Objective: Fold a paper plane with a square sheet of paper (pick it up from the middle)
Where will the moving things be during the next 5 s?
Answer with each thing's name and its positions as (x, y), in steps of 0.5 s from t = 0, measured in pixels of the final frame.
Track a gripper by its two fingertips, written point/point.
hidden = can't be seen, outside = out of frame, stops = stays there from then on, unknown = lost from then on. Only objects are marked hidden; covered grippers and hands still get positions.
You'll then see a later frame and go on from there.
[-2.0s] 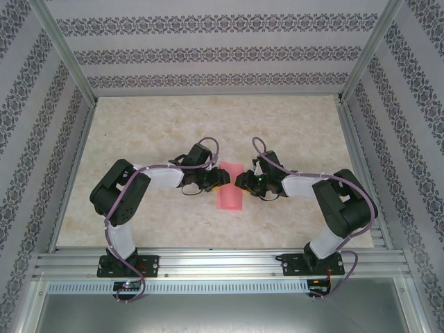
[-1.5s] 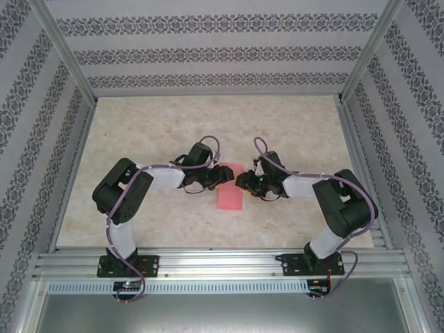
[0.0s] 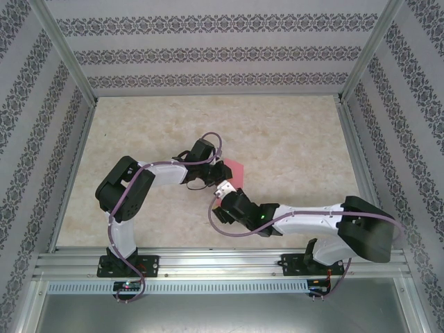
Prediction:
pink folded paper: (230, 184) (230, 184) (230, 183) (229, 183) (226, 186) (224, 189) (223, 190) (223, 192) (226, 192) stops
robot's left gripper: (230, 179)/(232, 178) (230, 180)/(232, 178) (228, 181)/(232, 179) (204, 171)/(215, 166) (198, 179)/(206, 176) (207, 188)/(212, 186) (213, 198)/(214, 198) stops
robot's right gripper: (217, 207)/(231, 195) (218, 203)/(229, 194) (227, 197)/(228, 196) (225, 191)/(225, 191) (232, 183)/(232, 183) (224, 191)/(224, 191) (220, 196)/(220, 196) (223, 200)/(223, 200) (230, 196)/(230, 196) (231, 198)/(231, 198) (232, 194)/(232, 194)

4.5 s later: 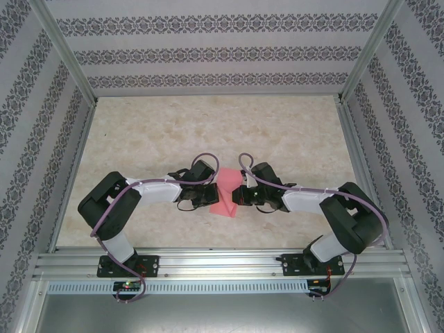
robot's left gripper: (216, 201)/(216, 201) (216, 200)/(216, 200) (217, 200)/(217, 200) (217, 200)/(217, 200) (216, 200)/(217, 199) (217, 191)/(220, 190) (225, 188)/(227, 187) stops
robot's right gripper: (231, 198)/(231, 198) (232, 194)/(232, 194) (232, 193)/(232, 193) (233, 193)/(233, 193) (232, 193)/(232, 193) (232, 193)/(232, 193) (232, 193)/(232, 193) (232, 193)/(232, 193) (233, 188)/(237, 189) (230, 193)/(231, 193) (229, 202)/(230, 202)

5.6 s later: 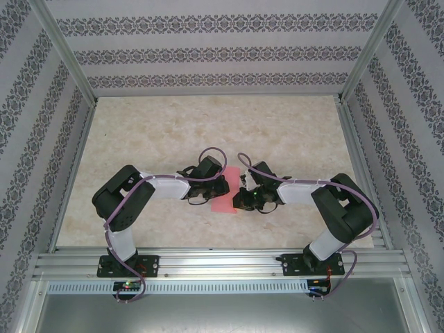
robot's right gripper: (232, 207)/(234, 207) (230, 205)/(231, 206) (230, 209)/(231, 210) (231, 209)/(234, 210) (238, 214)/(239, 214) (234, 202)/(236, 203) (231, 206)/(233, 206) stops

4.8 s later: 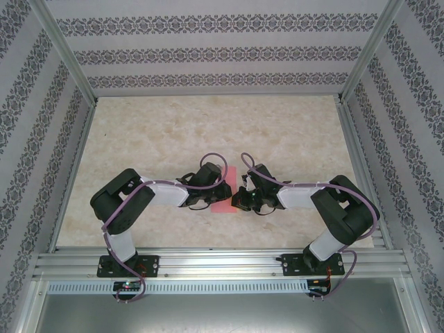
robot's left gripper: (227, 194)/(229, 193) (226, 194)/(228, 193) (221, 190)/(223, 189) (208, 183)/(211, 182) (217, 184)/(220, 183) (217, 192)/(219, 191) stops
robot's right gripper: (232, 206)/(232, 206) (232, 205)/(232, 206) (232, 205)/(232, 205) (232, 205)/(232, 205) (232, 205)/(232, 205) (234, 205)/(234, 206) (223, 197)/(224, 197) (226, 203)/(227, 204) (235, 211)/(237, 212) (236, 195)/(241, 198) (232, 191)/(238, 194)

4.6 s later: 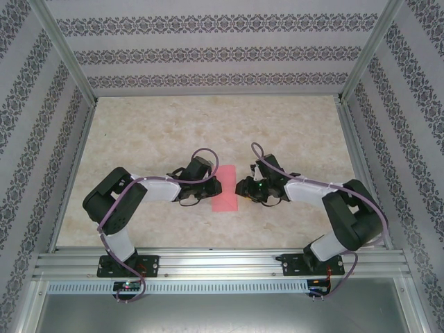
robot's right gripper: (235, 193)/(241, 196) (232, 191)/(238, 194) (231, 190)/(235, 192) (230, 191)/(236, 194) (230, 193)/(236, 196) (230, 193)/(236, 196) (229, 185)/(235, 188) (229, 186)/(235, 189) (228, 187)/(233, 190) (227, 188)/(232, 190) (227, 191)/(230, 192)

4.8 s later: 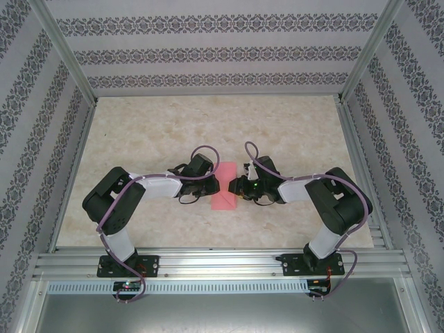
pink folded paper: (224, 186) (225, 184) (253, 162) (255, 178) (237, 183) (227, 187) (227, 187) (227, 187) (225, 187) stops
robot's left gripper: (214, 189)/(217, 189) (210, 185)/(215, 184) (186, 175)/(195, 172) (166, 182)/(176, 177) (162, 184)/(173, 179) (194, 185)/(205, 181) (210, 176)/(218, 173) (212, 177)/(219, 175) (212, 179)/(219, 177) (214, 178)/(220, 176) (209, 182)/(217, 180)
robot's right gripper: (227, 190)/(231, 193) (229, 189)/(229, 189) (254, 167)/(254, 167) (257, 180)/(257, 180) (208, 192)/(219, 190) (235, 173)/(245, 177) (229, 178)/(238, 182) (230, 181)/(238, 185) (229, 181)/(236, 186) (228, 180)/(234, 183) (228, 181)/(229, 182)

